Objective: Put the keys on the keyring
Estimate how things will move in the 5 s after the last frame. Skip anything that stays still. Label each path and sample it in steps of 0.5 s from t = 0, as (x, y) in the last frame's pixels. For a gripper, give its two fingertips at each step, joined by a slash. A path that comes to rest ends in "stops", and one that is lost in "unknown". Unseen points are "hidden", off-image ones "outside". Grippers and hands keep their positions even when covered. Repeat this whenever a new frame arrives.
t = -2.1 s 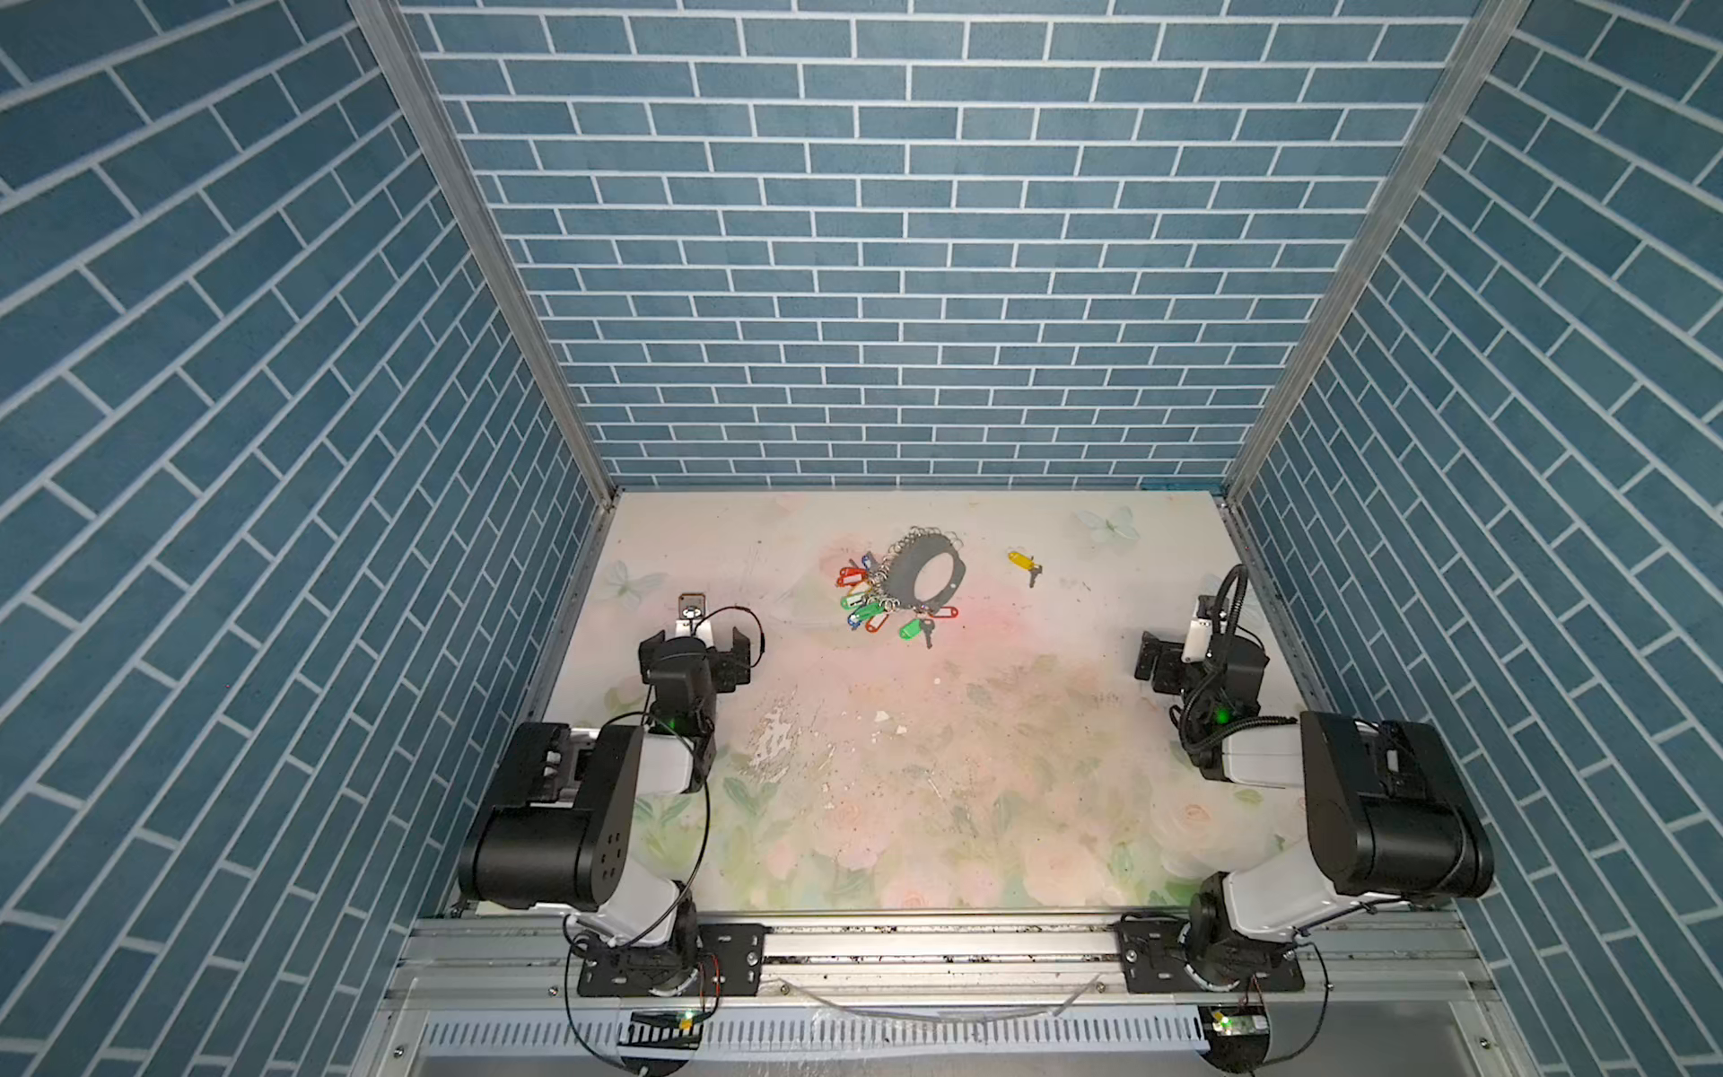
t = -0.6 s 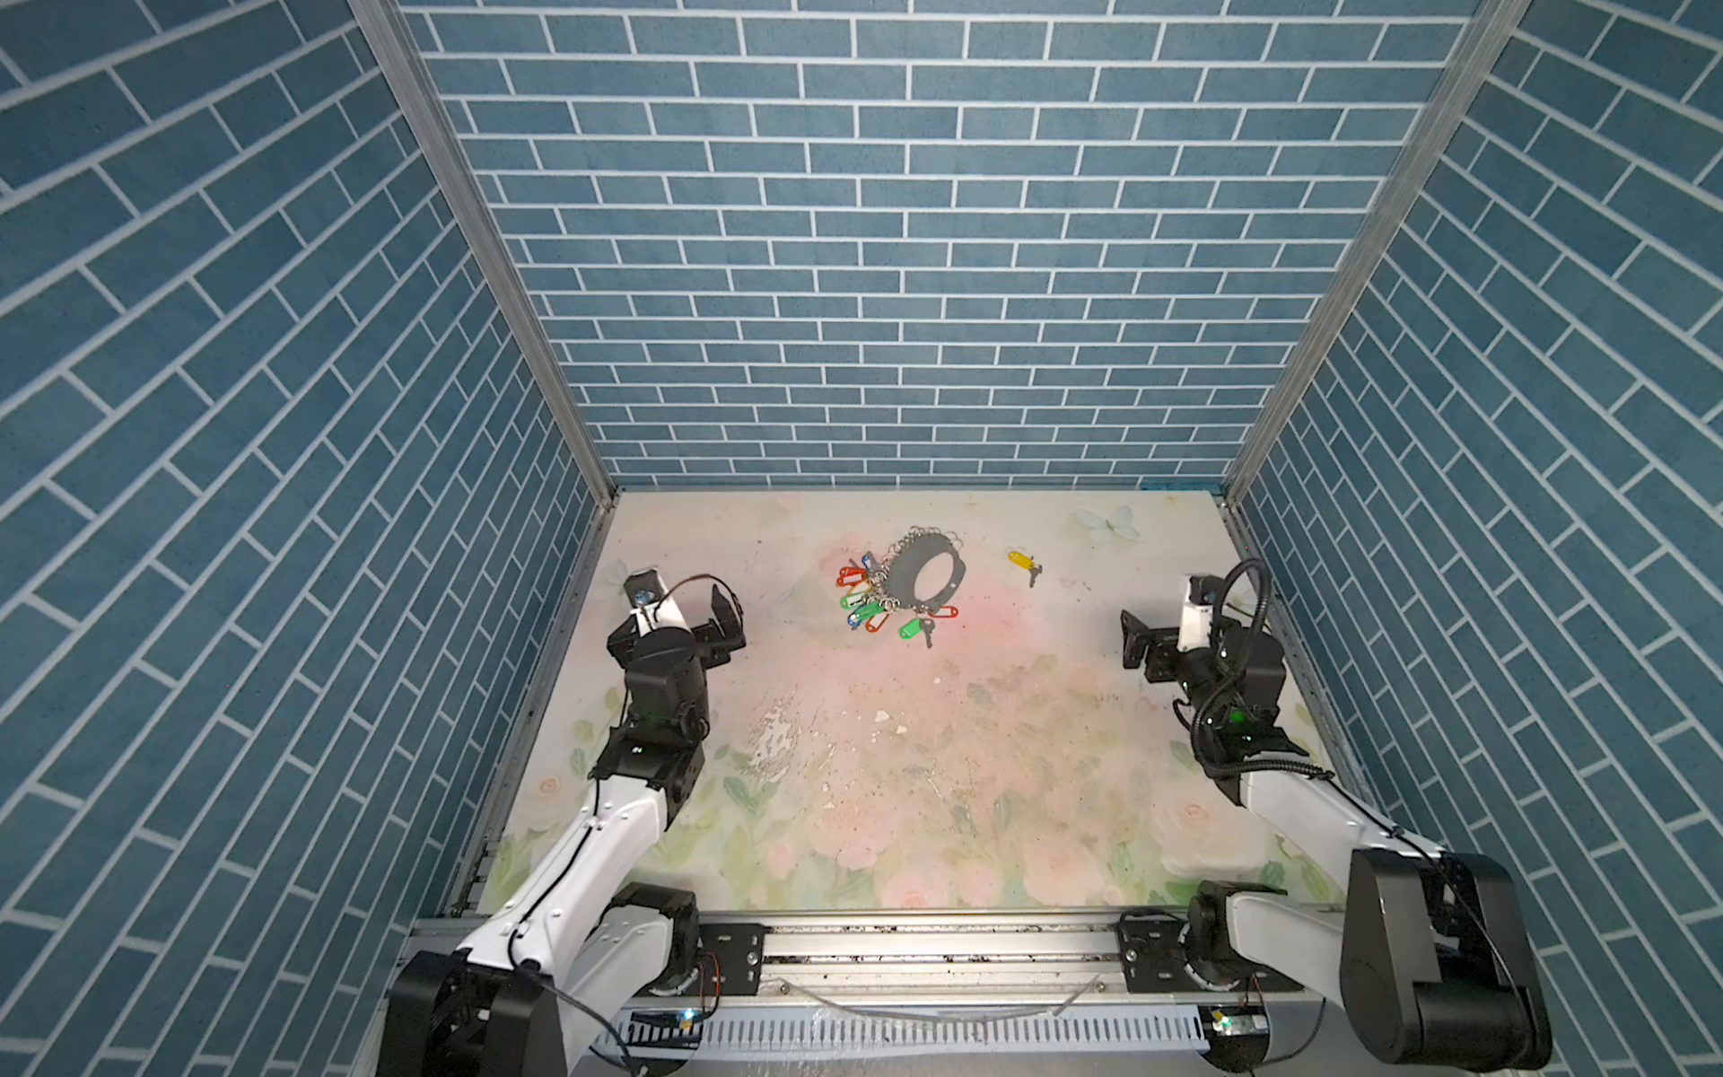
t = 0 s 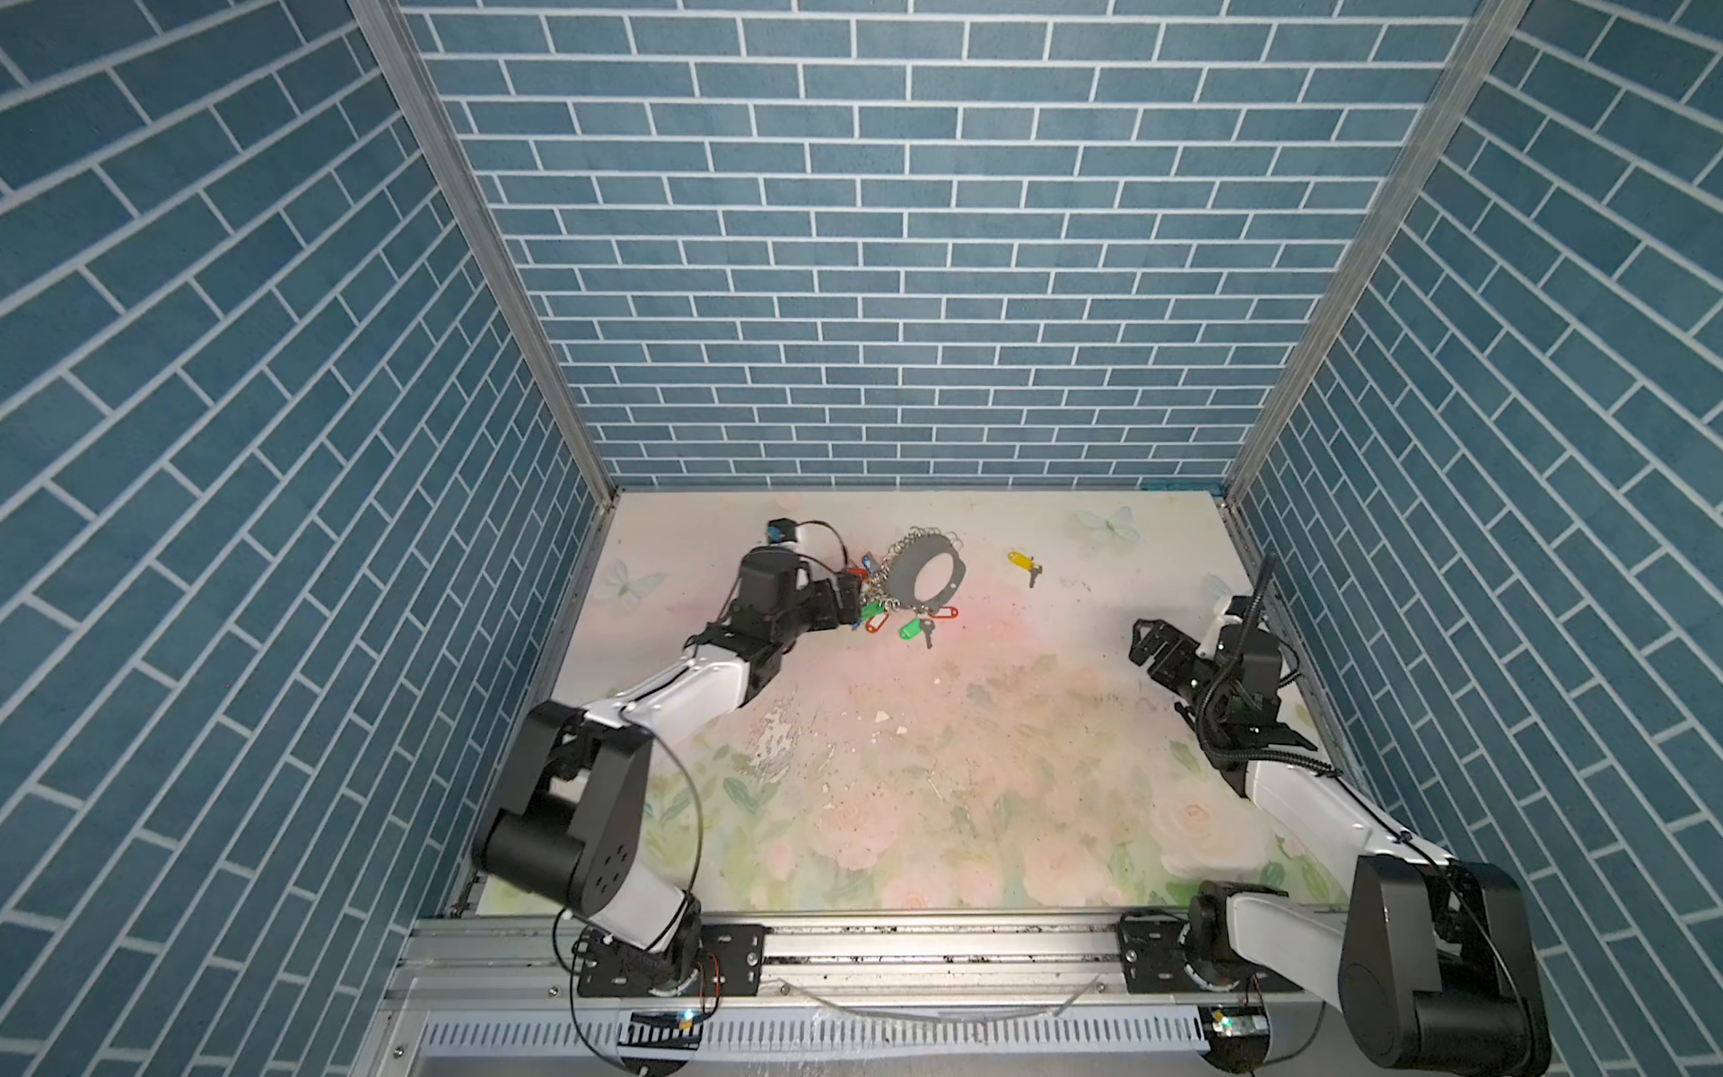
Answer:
grey keyring disc with tagged keys: (910, 582) (910, 582) (910, 584) (914, 634) (905, 725) (880, 775) stops
key with yellow tag: (1026, 565) (1026, 565) (1026, 565) (1026, 565) (1026, 565) (1026, 565) (1026, 565) (1021, 574) (1015, 587) hidden (1007, 662)
robot's left gripper: (802, 586)/(859, 579) (933, 570)/(987, 575) (934, 575)/(986, 578) (948, 652)/(1000, 664) (892, 748)/(947, 766) (833, 726)/(896, 741) (793, 691)/(862, 705) (791, 669)/(857, 689) (774, 666)/(844, 682) (768, 689)/(837, 703) (777, 690)/(846, 701)
robot's right gripper: (1139, 623)/(1188, 655) (1119, 637)/(1168, 668) (1114, 636)/(1161, 667) (1121, 628)/(1168, 661) (1103, 659)/(1150, 694) (1066, 617)/(1112, 642) (1020, 554)/(1053, 570) (996, 549)/(1027, 561) (968, 605)/(997, 610) (970, 697)/(1000, 697) (983, 624)/(1018, 625)

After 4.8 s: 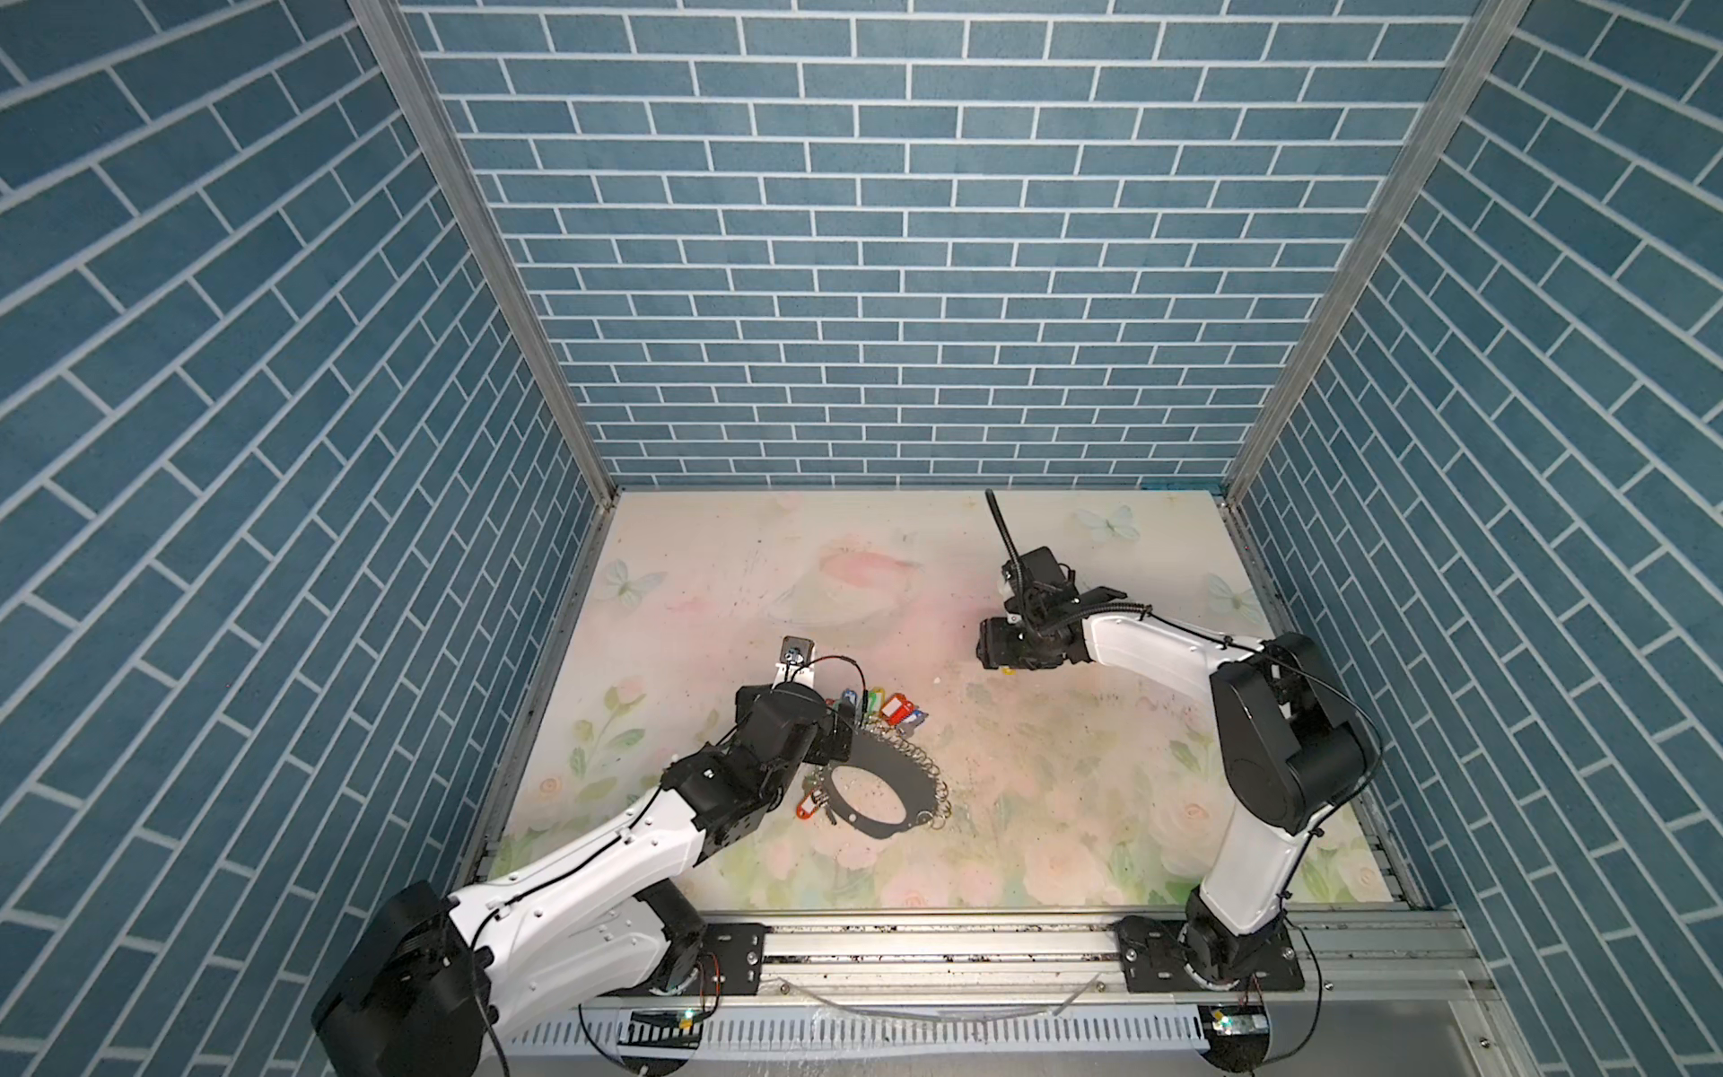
key with yellow tag: (1007, 662) (1007, 661) (1007, 660) hidden (1020, 759) hidden hidden hidden (1020, 759) stops
robot's left gripper: (777, 689)/(846, 701) (776, 691)/(845, 702) (775, 694)/(844, 704) (779, 704)/(847, 717) (819, 727)/(868, 730) (838, 758)/(883, 756) (857, 717)/(897, 716) (852, 716)/(886, 721) (891, 727)/(913, 741) (884, 738)/(902, 757) (881, 742)/(895, 758)
robot's right gripper: (980, 652)/(1016, 652) (975, 636)/(1006, 637) (974, 661)/(1002, 661) (986, 745)/(1016, 743) (966, 735)/(995, 733) (916, 763)/(942, 757) (898, 807)/(916, 799) (949, 756)/(968, 749) (1020, 712)/(1044, 706) stops

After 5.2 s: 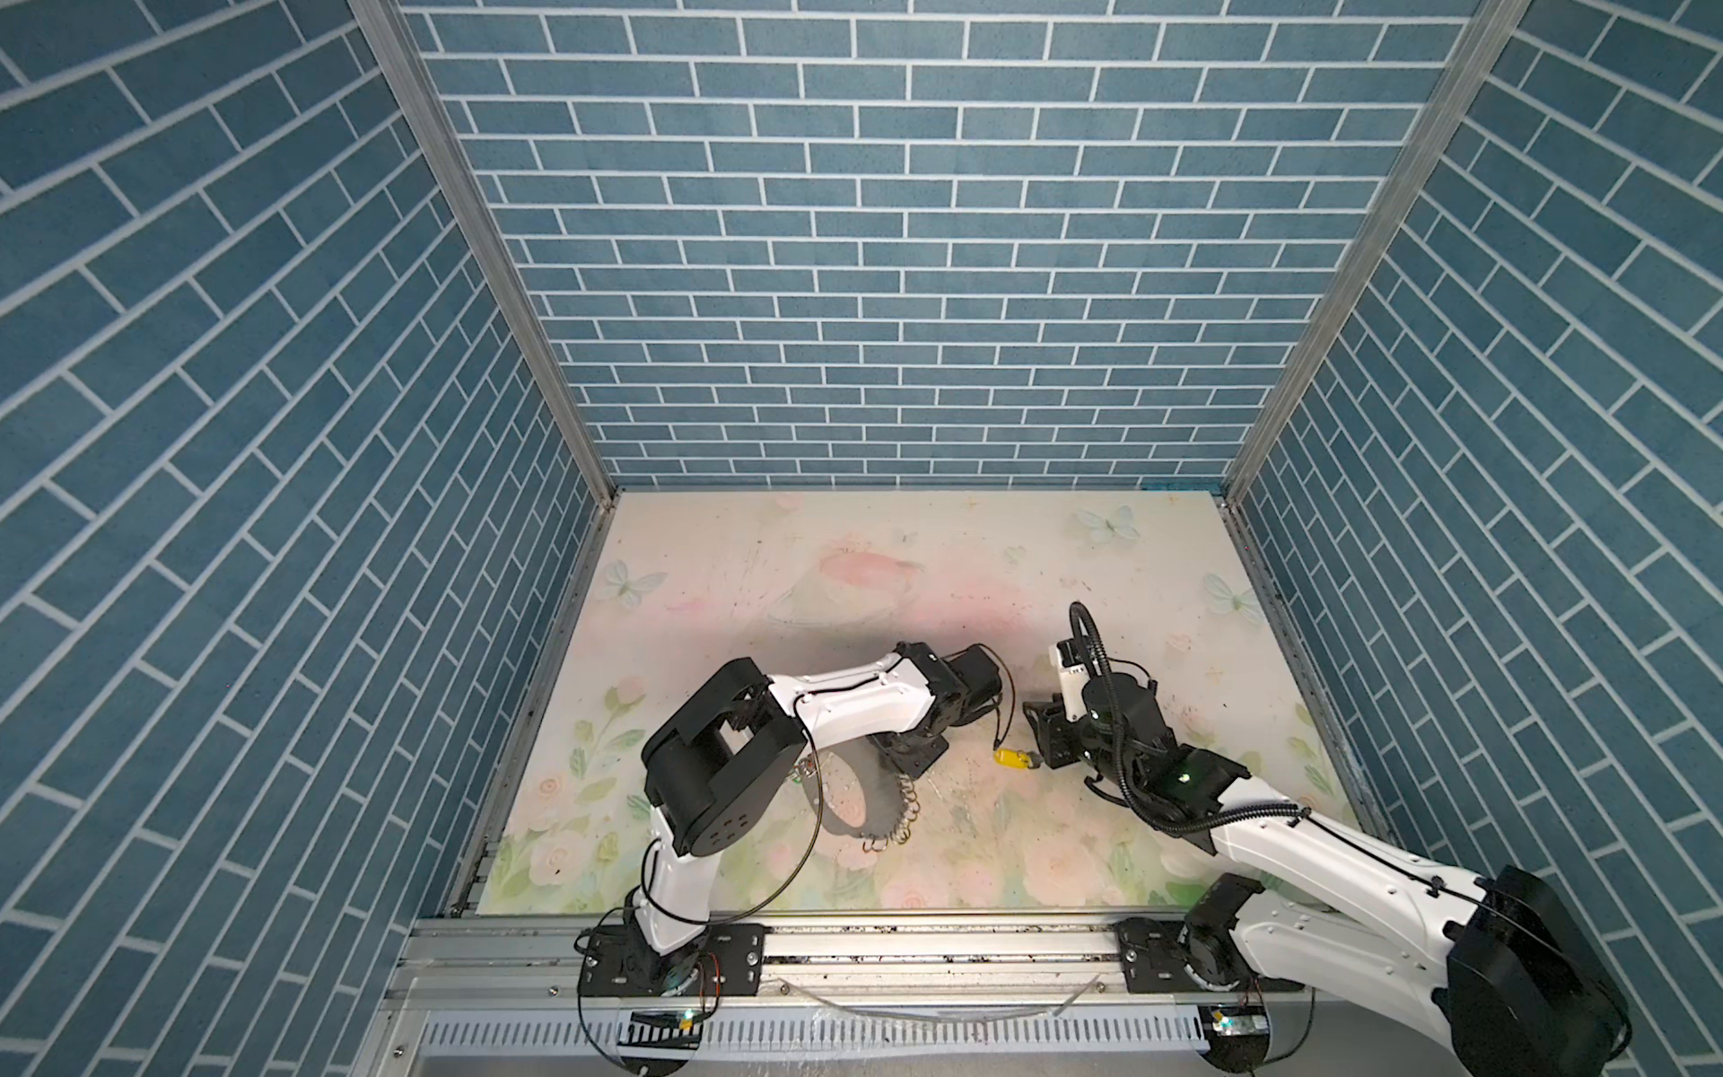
grey keyring disc with tagged keys: (859, 784) (859, 784) (859, 784) (859, 784) (859, 784) (857, 784) (861, 787) (873, 795) (924, 802) stops
robot's left gripper: (883, 740)/(896, 754) (886, 737)/(893, 745) (886, 737)/(895, 748) (889, 737)/(900, 748) (885, 741)/(894, 750) (886, 741)/(887, 742) (888, 740)/(889, 740) (906, 753)/(907, 754) (926, 756)/(926, 757) (931, 765)/(931, 766) (930, 771)/(930, 772)
robot's right gripper: (1026, 706)/(1053, 699) (1023, 707)/(1049, 700) (1019, 708)/(1046, 700) (1018, 708)/(1044, 700) (1017, 709)/(1043, 701) (1016, 709)/(1043, 702) (1006, 722)/(1037, 710) (961, 739)/(977, 710) (946, 761)/(948, 737) (938, 770)/(938, 760) (937, 775)/(937, 775)

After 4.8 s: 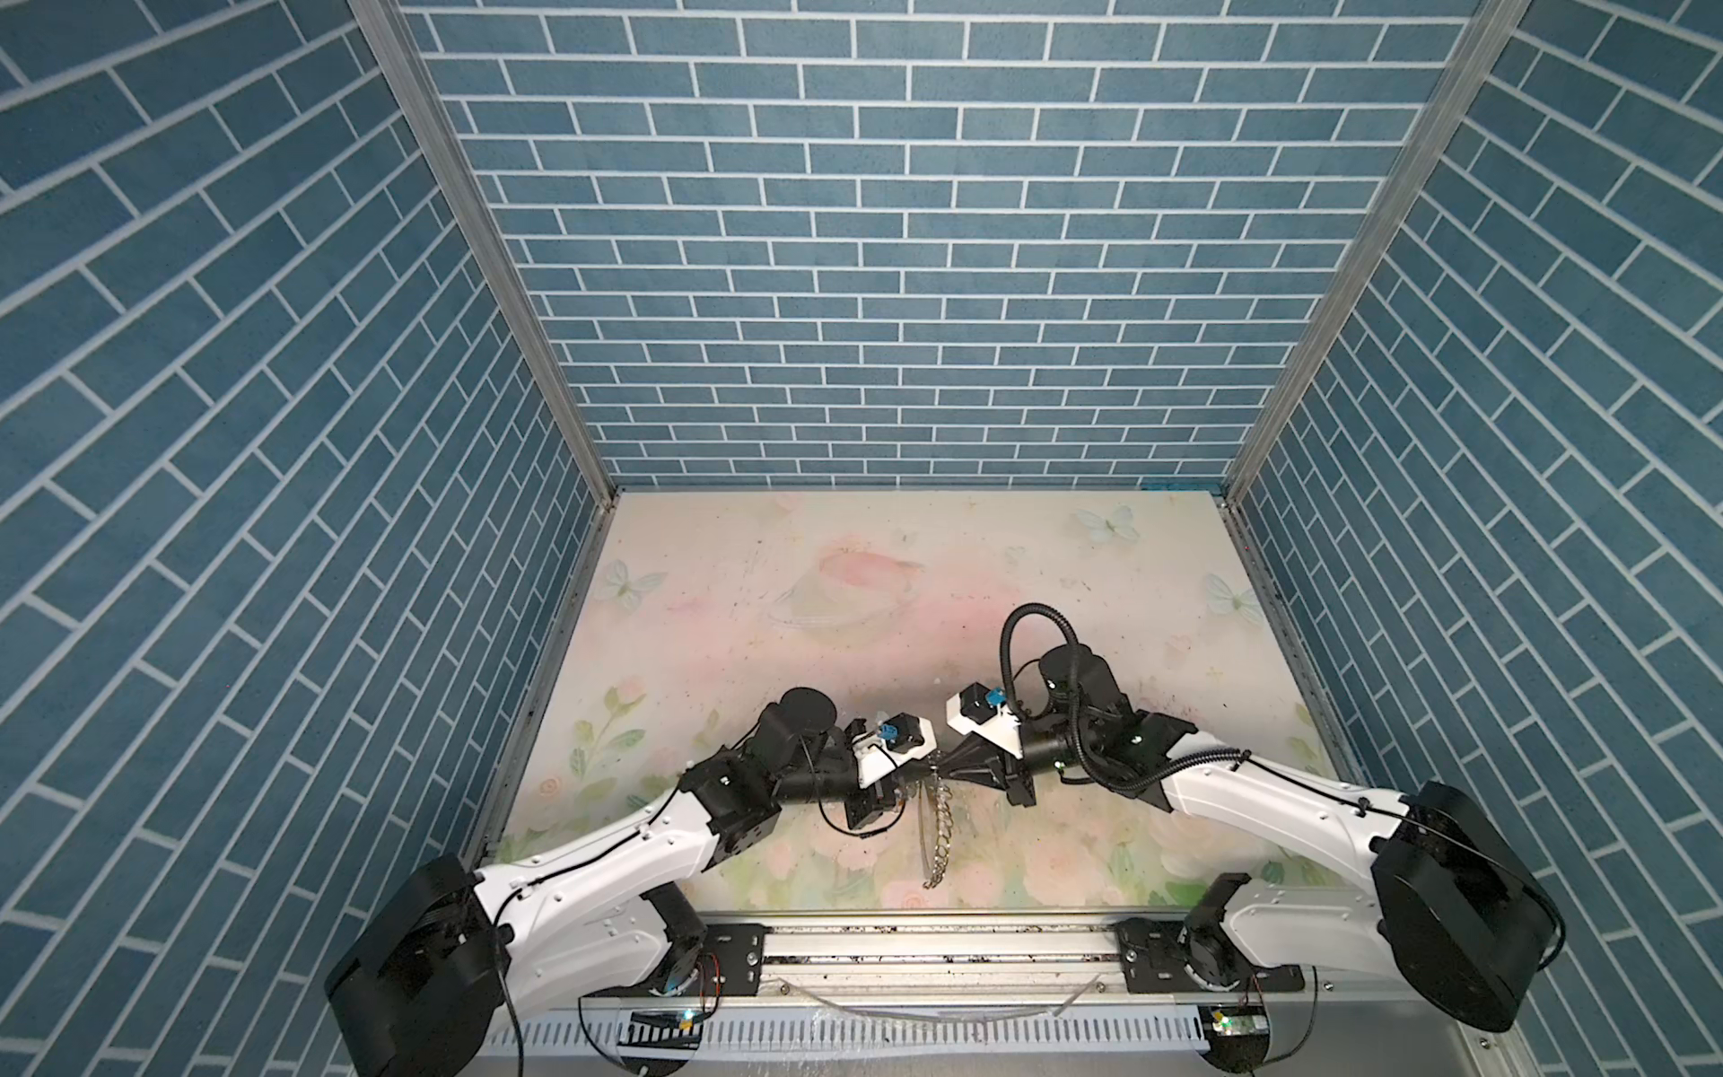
grey keyring disc with tagged keys: (931, 816) (933, 799) (934, 791) (942, 795) (931, 802) (945, 786) (950, 810) (950, 809) (938, 800) (934, 778) (953, 784)
robot's left gripper: (931, 769)/(931, 770) (916, 734)/(923, 752) (919, 731)/(926, 751) (924, 738)/(928, 749) (930, 745)/(930, 746) (948, 739)/(948, 740) (950, 761)/(950, 762) (950, 762)/(950, 763) (946, 746)/(948, 759) (930, 718)/(935, 735) (939, 729)/(941, 737)
robot's right gripper: (938, 774)/(938, 770) (944, 749)/(944, 749) (938, 736)/(938, 735) (936, 742)/(936, 741) (940, 754)/(940, 737) (970, 755)/(971, 741) (963, 757)/(963, 747) (958, 766)/(958, 759) (956, 749)/(956, 749) (954, 732)/(954, 732) (953, 734)/(953, 734)

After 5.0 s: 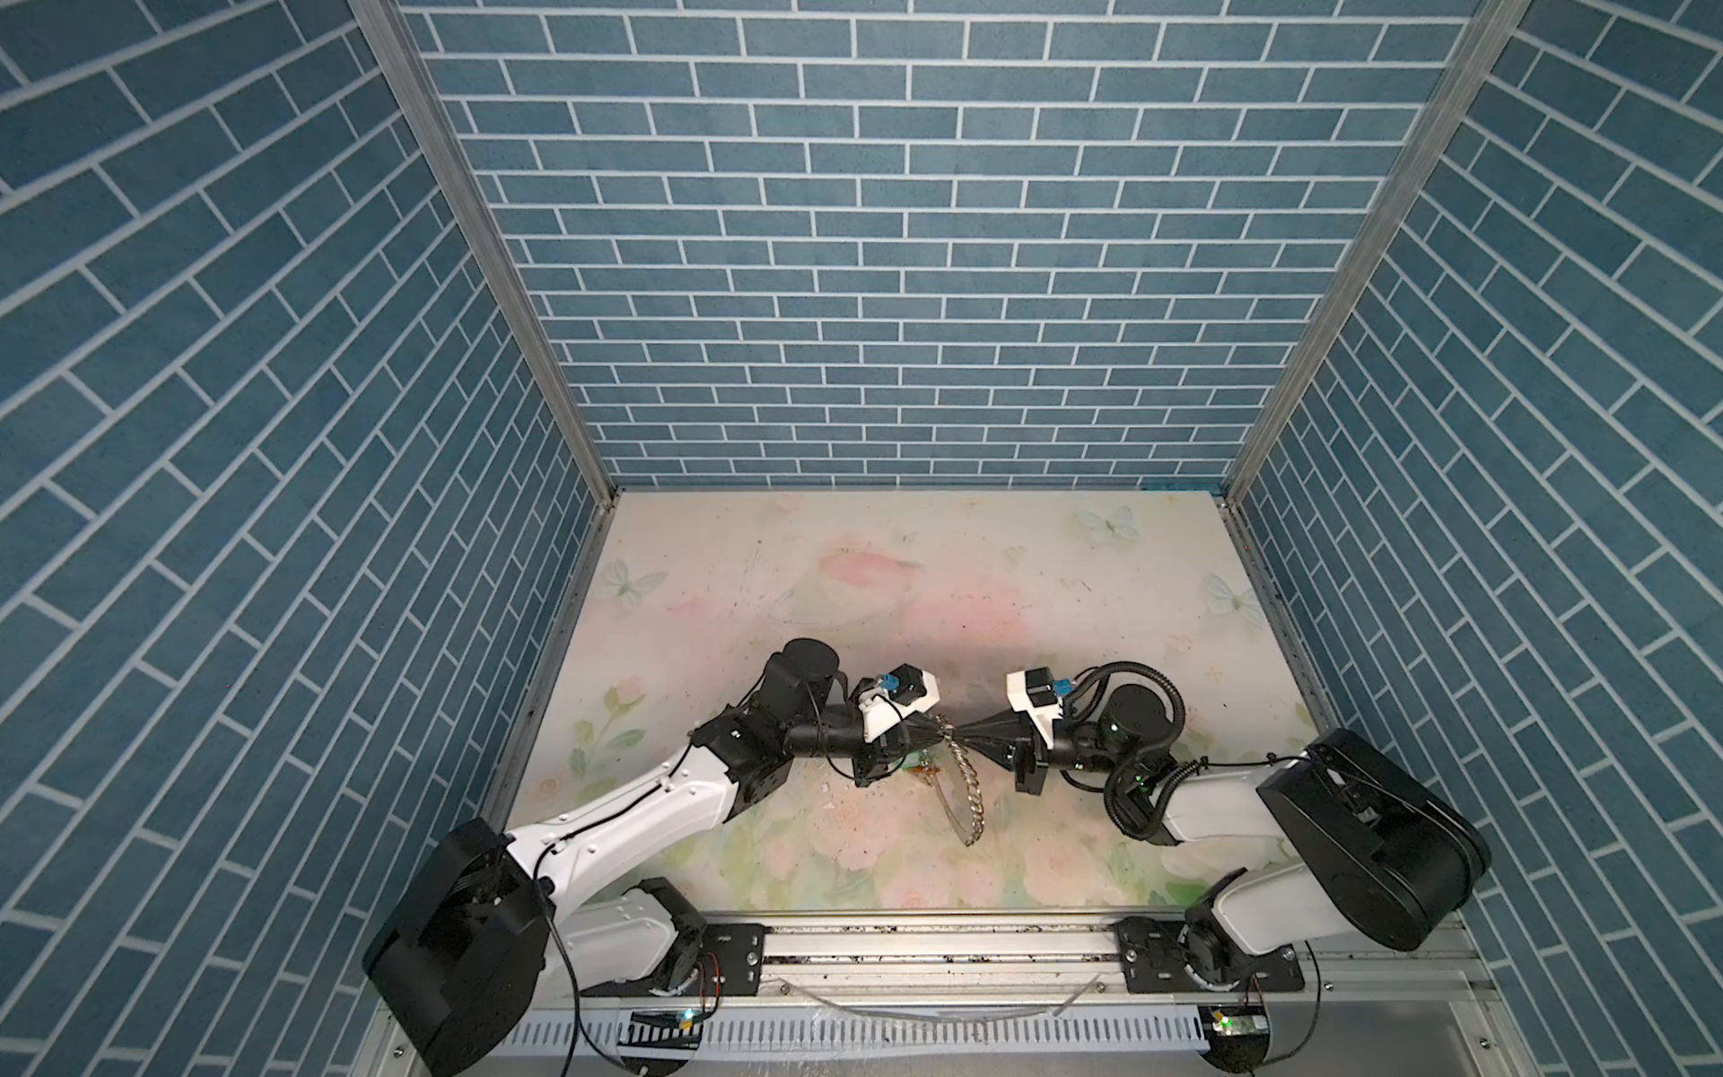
grey keyring disc with tagged keys: (953, 784) (956, 789) (956, 784) (961, 765) (950, 789) (941, 801) (924, 807) (934, 806) stops
robot's right gripper: (953, 734)/(953, 734) (949, 739)/(950, 737) (979, 715)/(986, 697) (984, 724)/(991, 708) (975, 743)/(978, 729) (968, 755)/(968, 746) (955, 755)/(956, 747) (955, 744)/(956, 734) (956, 755)/(955, 742) stops

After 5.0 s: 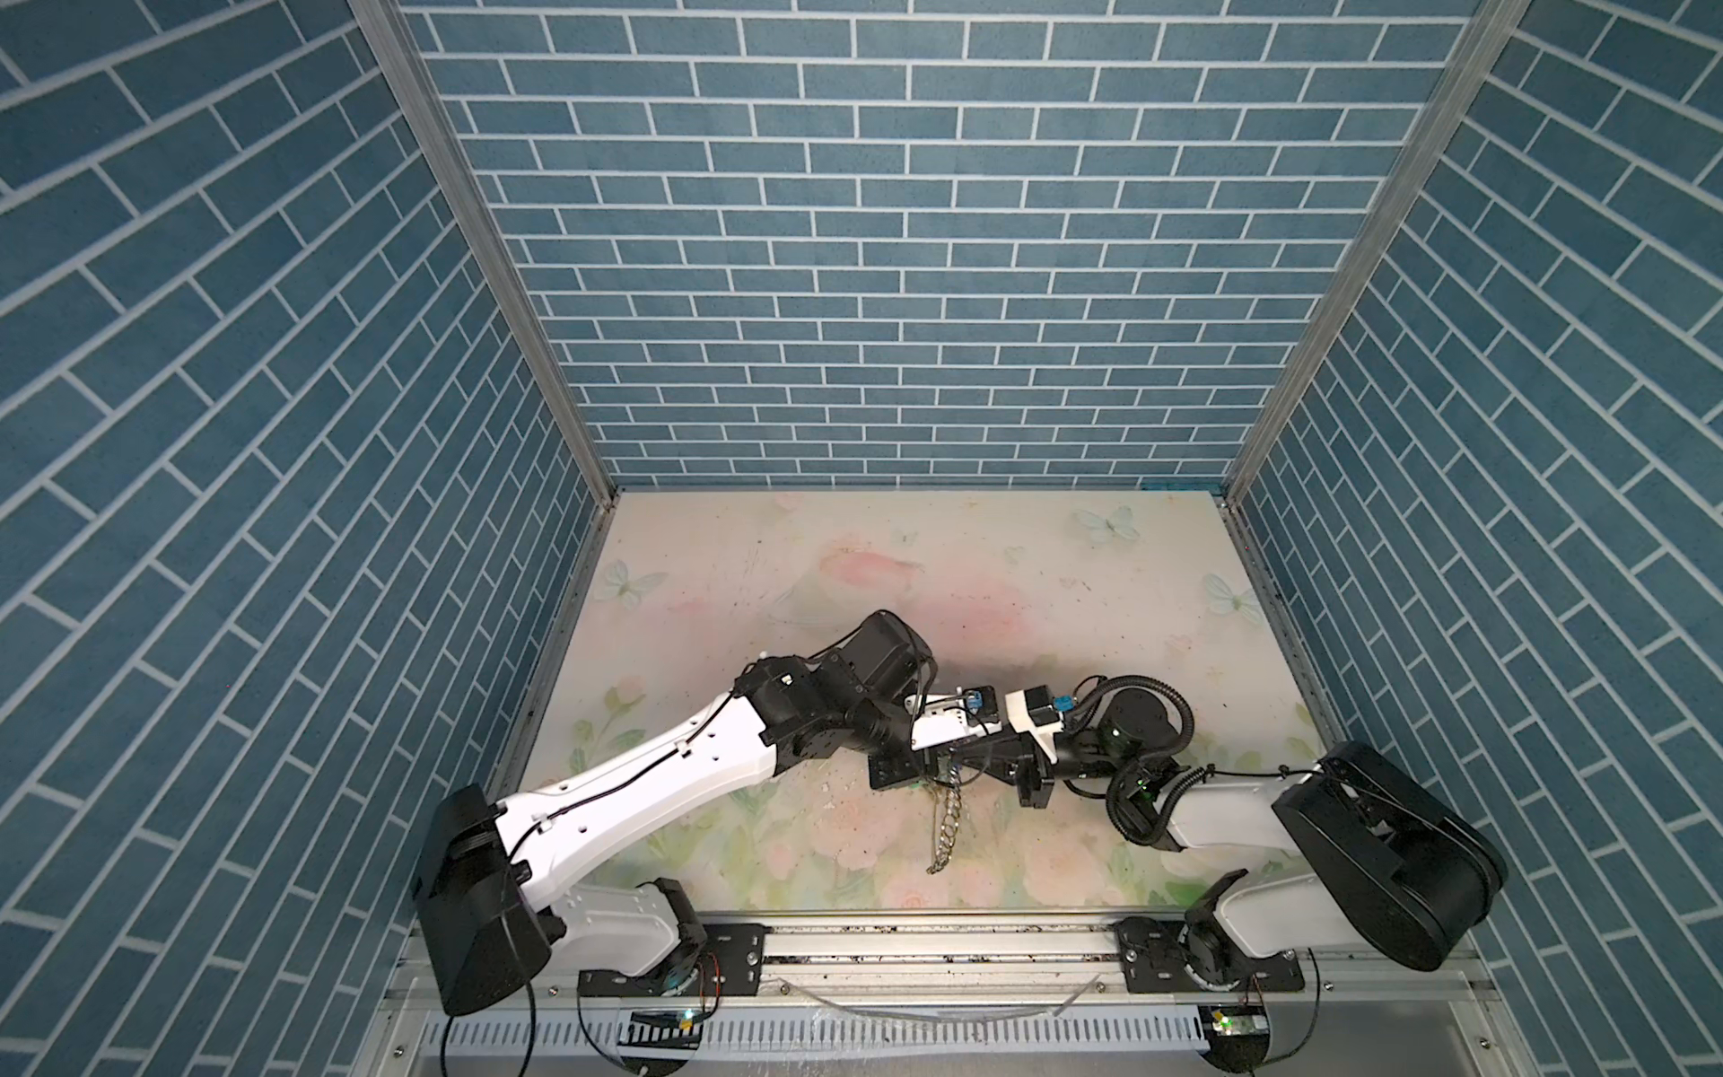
robot's left gripper: (948, 751)/(948, 752) (929, 716)/(934, 731) (935, 735)/(938, 753) (942, 746)/(943, 752) (952, 735)/(953, 736) (953, 760)/(953, 760) (958, 774)/(958, 775) (960, 776)/(960, 776) (961, 779)/(961, 780) (931, 764)/(935, 779) (948, 762)/(950, 772)
robot's right gripper: (952, 755)/(952, 755) (955, 744)/(955, 744) (955, 744)/(955, 744) (951, 751)/(951, 751) (959, 750)/(960, 732) (985, 746)/(989, 732) (978, 763)/(980, 754) (972, 782)/(972, 773) stops

